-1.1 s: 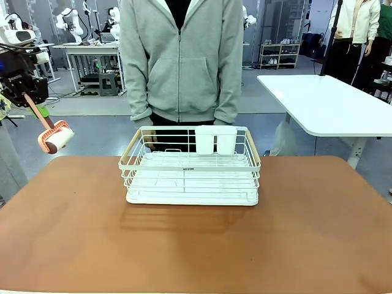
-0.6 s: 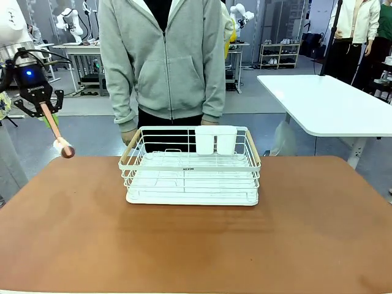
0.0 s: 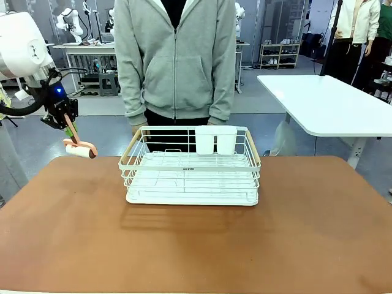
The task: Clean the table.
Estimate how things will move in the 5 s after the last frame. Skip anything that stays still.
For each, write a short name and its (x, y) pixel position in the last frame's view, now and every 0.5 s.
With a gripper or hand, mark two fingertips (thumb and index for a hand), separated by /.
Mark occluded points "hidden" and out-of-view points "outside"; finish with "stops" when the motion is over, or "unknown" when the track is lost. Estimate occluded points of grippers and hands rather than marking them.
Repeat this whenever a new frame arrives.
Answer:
pink lint roller: (78, 143) (81, 153) (84, 164) (83, 168) (81, 171) (81, 172) (80, 173) (76, 179) (73, 186) stops
human hand on the left: (149, 136)/(145, 145) (157, 135)/(154, 143) (159, 135)/(155, 143) (157, 135)/(154, 143) (157, 135)/(154, 143) (159, 135)/(156, 143) (161, 135)/(158, 143) (162, 135)/(158, 143) (164, 135)/(159, 143) (166, 134)/(162, 142) (168, 134)/(165, 142)
human hand on the right: (208, 138)/(211, 147) (221, 139)/(225, 148) (221, 139)/(225, 148) (221, 139)/(224, 148) (221, 140)/(225, 148) (223, 140)/(226, 149) (224, 141)/(228, 149) (226, 141)/(230, 149) (227, 140)/(232, 149) (230, 140)/(235, 149) (233, 140)/(237, 148)
robot's left gripper: (74, 131)/(70, 134) (77, 140)/(73, 144) (79, 153)/(76, 156) (82, 145)/(66, 163) (79, 146)/(65, 162) (77, 141)/(61, 160) (76, 141)/(60, 160) (72, 135)/(57, 154) (64, 114)/(49, 134) stops

